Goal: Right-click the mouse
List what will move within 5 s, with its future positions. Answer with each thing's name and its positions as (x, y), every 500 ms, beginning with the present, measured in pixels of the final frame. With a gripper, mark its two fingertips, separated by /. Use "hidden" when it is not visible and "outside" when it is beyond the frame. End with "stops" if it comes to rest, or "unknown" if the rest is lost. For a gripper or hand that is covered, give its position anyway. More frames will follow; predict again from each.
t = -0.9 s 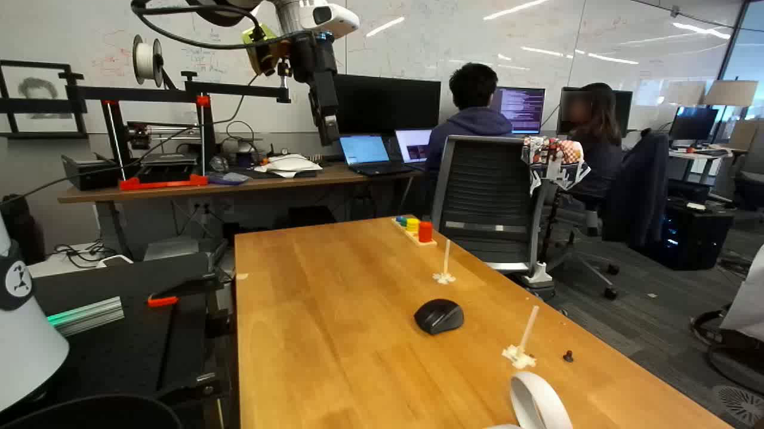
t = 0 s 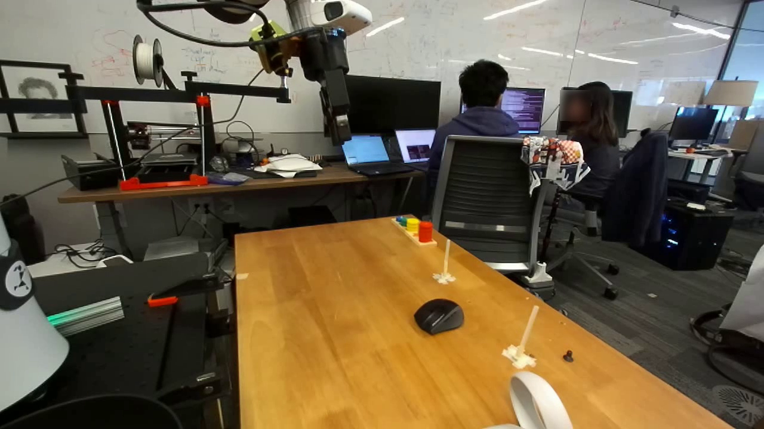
gripper: (346, 141)/(340, 146) (377, 139)/(370, 142) (403, 152)/(399, 151) (417, 192)/(416, 190) (430, 247)/(429, 245) (441, 285)/(440, 282) (439, 303)/(438, 301) (435, 321)/(434, 318) (434, 327)/(433, 324) (436, 322)/(435, 320) (447, 277)/(446, 274)

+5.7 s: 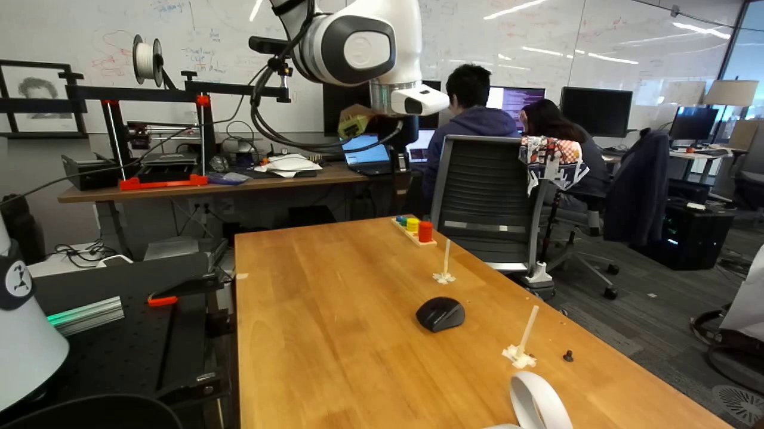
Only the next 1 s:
gripper: (402, 205)/(401, 202) (365, 191)/(365, 188) (361, 178)/(359, 175)

